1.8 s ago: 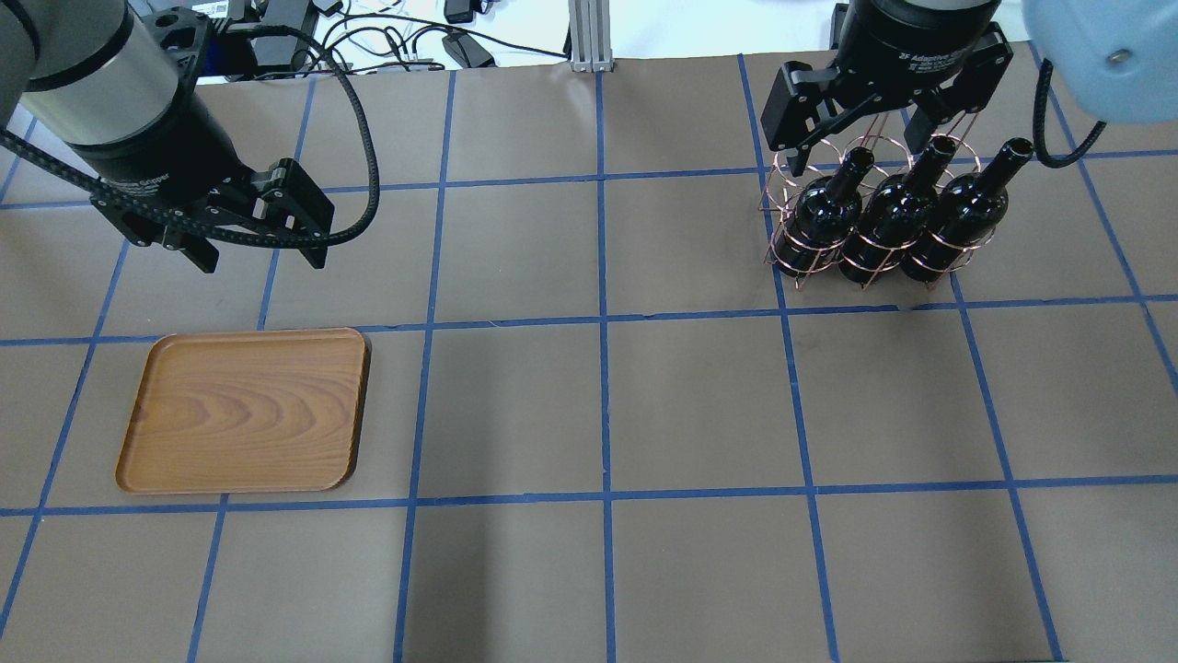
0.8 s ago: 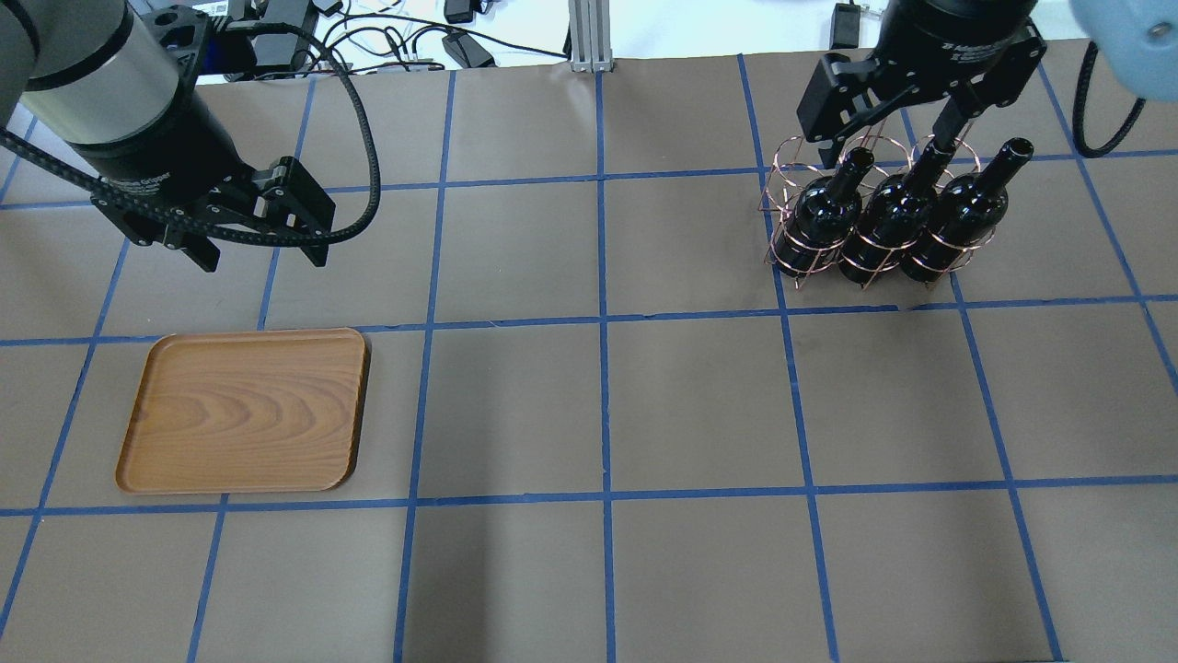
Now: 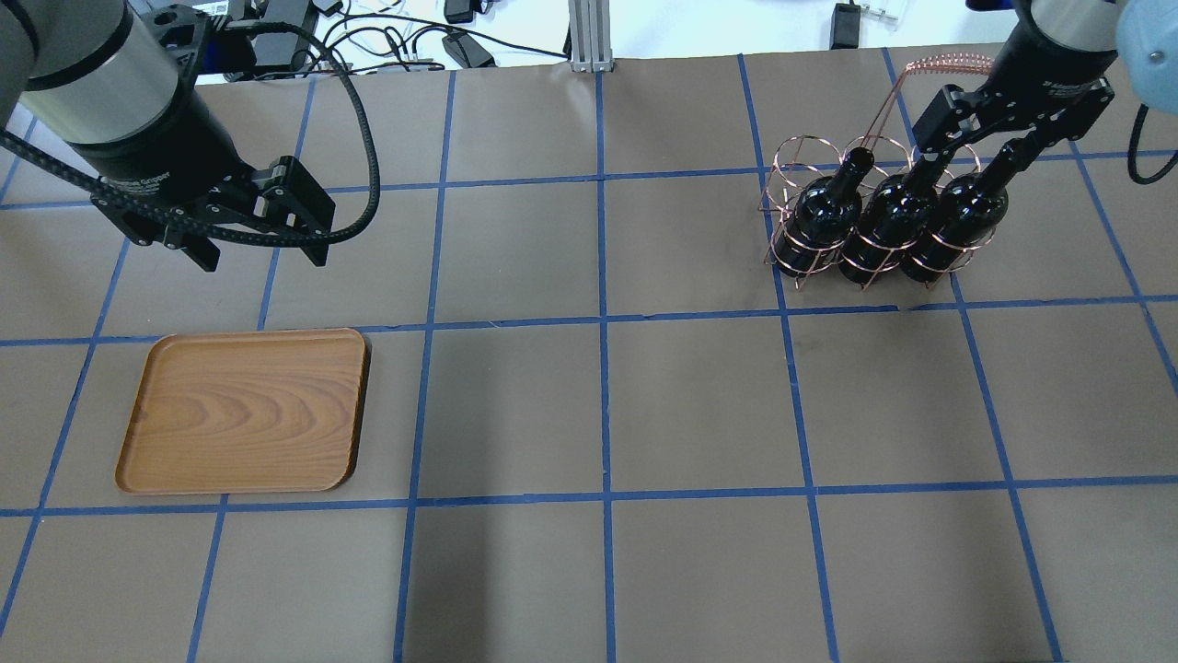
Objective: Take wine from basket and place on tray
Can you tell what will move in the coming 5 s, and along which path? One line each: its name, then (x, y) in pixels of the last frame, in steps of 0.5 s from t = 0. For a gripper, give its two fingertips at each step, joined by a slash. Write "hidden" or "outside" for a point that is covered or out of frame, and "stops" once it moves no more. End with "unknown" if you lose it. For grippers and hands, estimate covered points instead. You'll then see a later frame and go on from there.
dark wine bottle: (895, 214) (895, 214) (895, 214) (895, 214) (896, 213) (918, 191) (897, 199) (823, 246) (664, 296) (571, 319) (534, 334)
robot's left gripper: (219, 261)/(319, 256) (220, 261)/(319, 256) (219, 261)/(319, 257) (220, 260)/(319, 256) (211, 259)/(311, 255) (208, 261)/(307, 255) (207, 262)/(307, 256) (207, 261)/(306, 256) (202, 260)/(302, 256) (142, 252)/(241, 253) (108, 246)/(202, 256)
robot's right gripper: (931, 170)/(1017, 164) (912, 161)/(995, 157) (898, 161)/(973, 159) (905, 170)/(966, 167) (913, 176)/(944, 174) (937, 152)/(967, 151) (1004, 129)/(1045, 128) (855, 192)/(900, 196) (649, 266)/(686, 272) (537, 298)/(569, 306) (507, 319)/(536, 326)

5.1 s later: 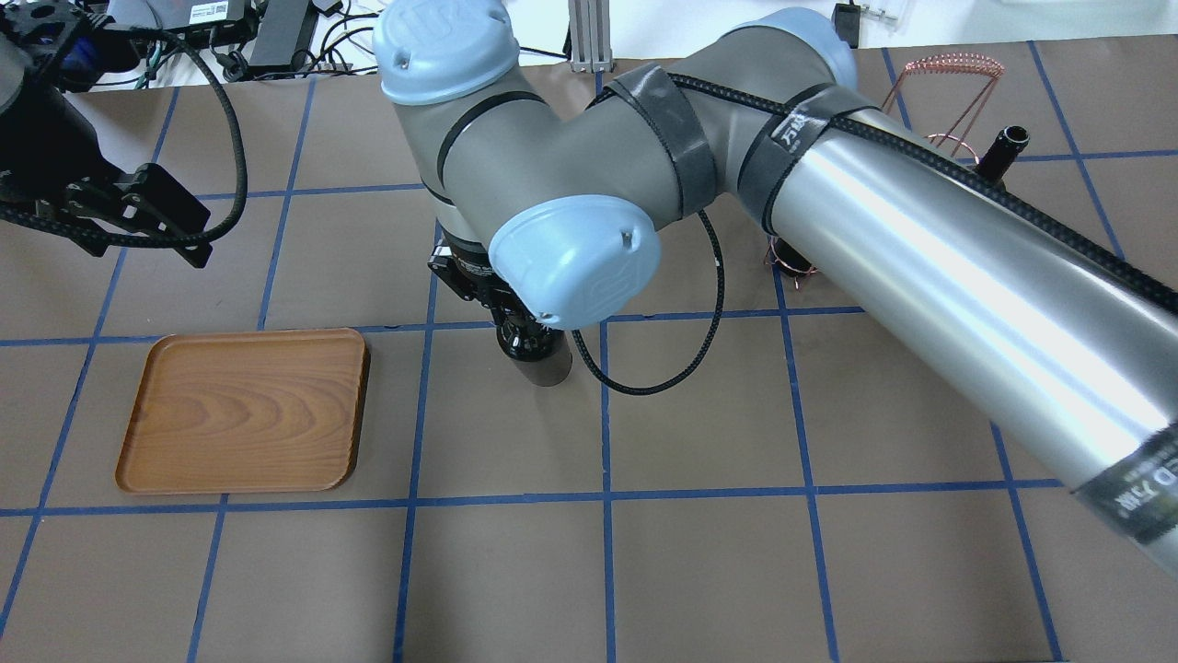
robot's left gripper: (107, 244)/(201, 257) (93, 247)/(193, 250) (99, 251)/(201, 245) (115, 260)/(214, 255) (201, 239)/(296, 244) (334, 234)/(425, 255) (438, 260)/(519, 286) (472, 280)/(547, 308) (478, 286)/(543, 315) (483, 293)/(538, 318) (479, 302)/(529, 325)
robot's right gripper: (505, 322)/(534, 329) (493, 335)/(521, 343) (498, 293)/(557, 308) (651, 179)/(745, 178) (802, 184)/(897, 165) (802, 185)/(888, 166) (800, 172)/(899, 152) (808, 166)/(911, 144) (810, 168)/(913, 147) stops

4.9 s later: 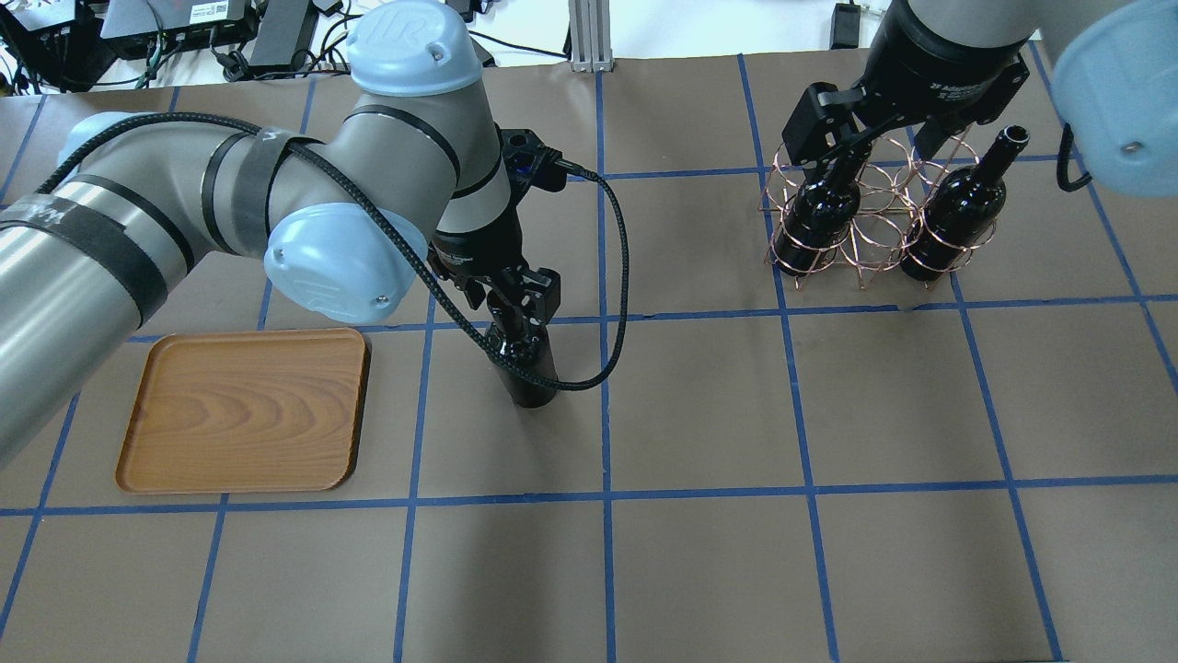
dark wine bottle: (521, 352) (521, 351) (521, 350) (501, 341) (423, 309) (343, 281) (244, 327) (187, 358) (190, 367) (193, 377) (193, 378)
robot's left gripper: (479, 301)/(530, 325) (484, 303)/(524, 322) (490, 306)/(519, 319) (487, 299)/(511, 310) (387, 243)/(412, 253) (234, 223)/(259, 230) (140, 278)/(165, 284) (122, 308)/(145, 313) (128, 314)/(150, 319) (102, 303)/(161, 312) (101, 264)/(186, 264)

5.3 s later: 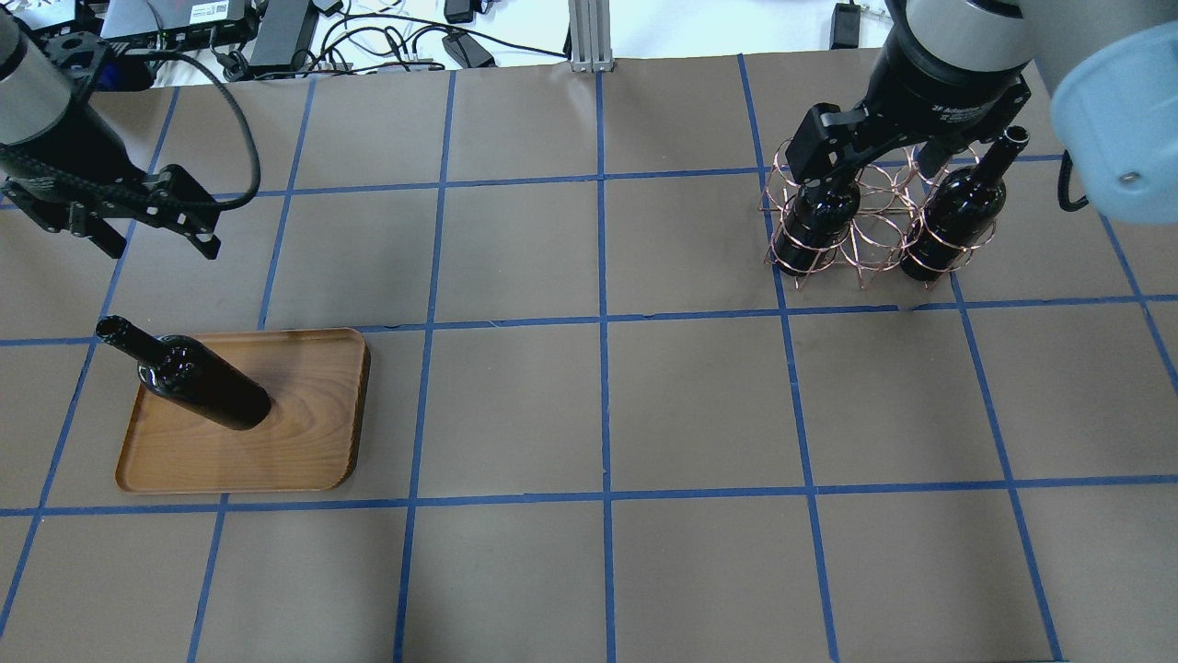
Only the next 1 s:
robot's left gripper: (160, 237)/(250, 239) (217, 231)/(309, 238) (230, 248)/(321, 255)

